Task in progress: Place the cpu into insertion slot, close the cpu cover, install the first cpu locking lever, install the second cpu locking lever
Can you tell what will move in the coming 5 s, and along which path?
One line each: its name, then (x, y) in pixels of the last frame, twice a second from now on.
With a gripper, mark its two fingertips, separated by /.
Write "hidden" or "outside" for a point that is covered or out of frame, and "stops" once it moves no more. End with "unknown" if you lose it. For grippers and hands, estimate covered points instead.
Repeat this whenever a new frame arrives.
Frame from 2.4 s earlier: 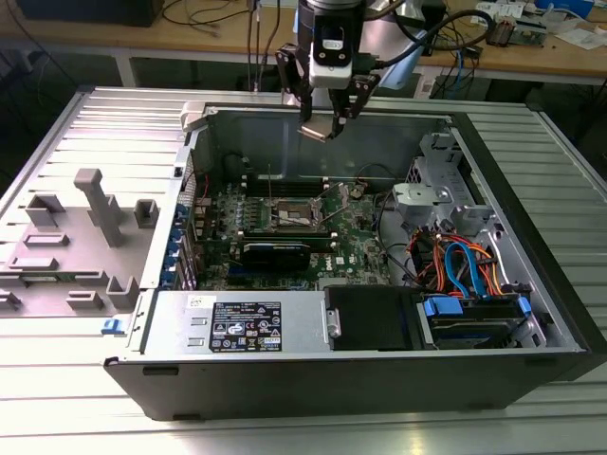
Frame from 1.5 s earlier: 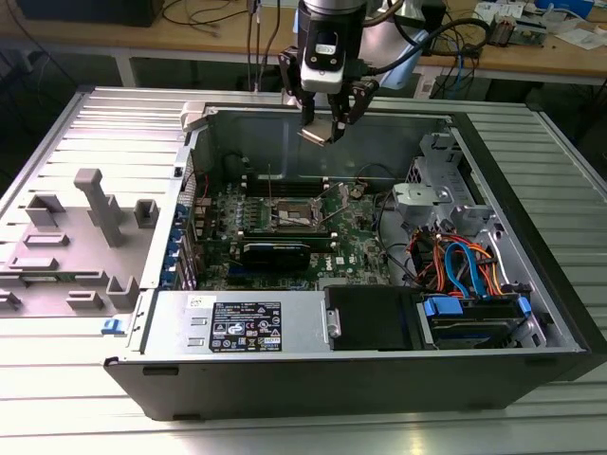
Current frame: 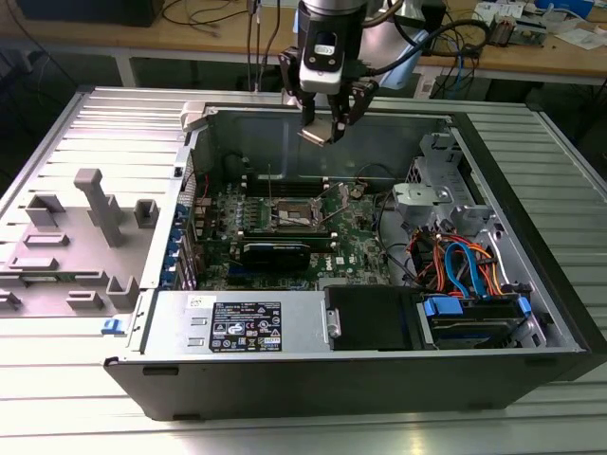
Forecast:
silver cpu chip: (319, 132) (319, 133) (320, 135) (319, 136) (319, 137) (318, 137) (318, 138) (317, 139) (317, 140) stops
gripper: (333, 141)/(309, 127) (333, 141)/(310, 128) (333, 144)/(311, 130) (332, 146)/(312, 131) (331, 147)/(311, 132) (331, 147)/(311, 132) (331, 147)/(311, 132) (331, 148)/(311, 132) (330, 150)/(311, 133) (330, 153)/(312, 136) (326, 155)/(310, 137)

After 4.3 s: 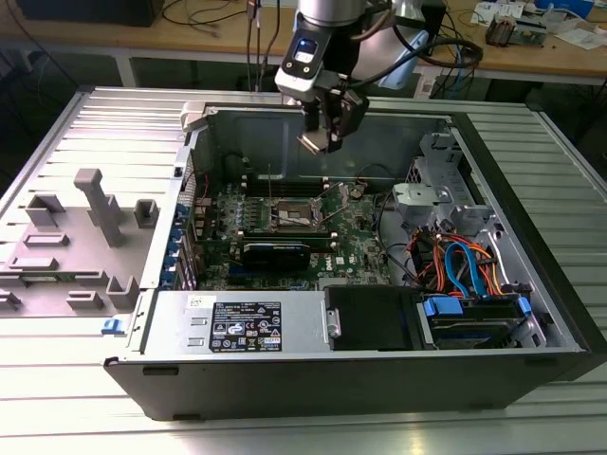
silver cpu chip: (317, 140) (316, 143) (312, 144) (310, 147) (308, 150) (308, 150) (308, 150) (308, 150) (308, 150) stops
gripper: (330, 151)/(312, 135) (328, 154)/(312, 137) (324, 155)/(308, 138) (321, 158)/(305, 140) (319, 161)/(306, 143) (319, 162)/(306, 143) (319, 162)/(306, 143) (319, 162)/(306, 143) (318, 162)/(307, 144) (318, 164)/(307, 145) (316, 167)/(308, 148)

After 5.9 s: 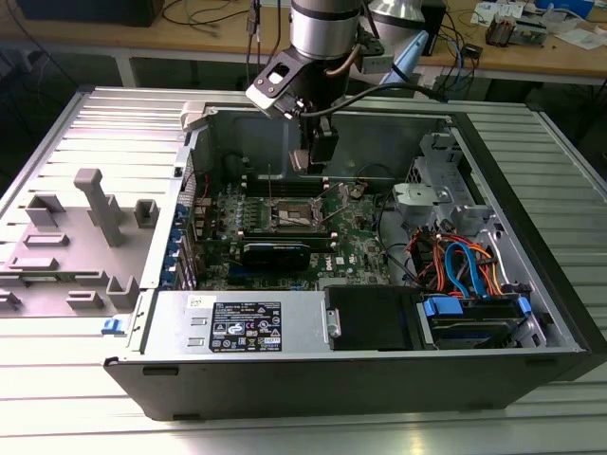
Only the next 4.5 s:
silver cpu chip: (305, 159) (305, 160) (305, 161) (305, 162) (304, 164) (304, 168) (303, 174) (301, 183) (299, 190) (297, 196)
gripper: (313, 173)/(307, 153) (312, 175)/(306, 156) (311, 176)/(306, 156) (311, 176)/(306, 156) (311, 176)/(306, 157) (311, 181)/(305, 162) (308, 188)/(303, 169) (306, 195)/(304, 175) (303, 206)/(302, 187) (301, 213)/(299, 193)

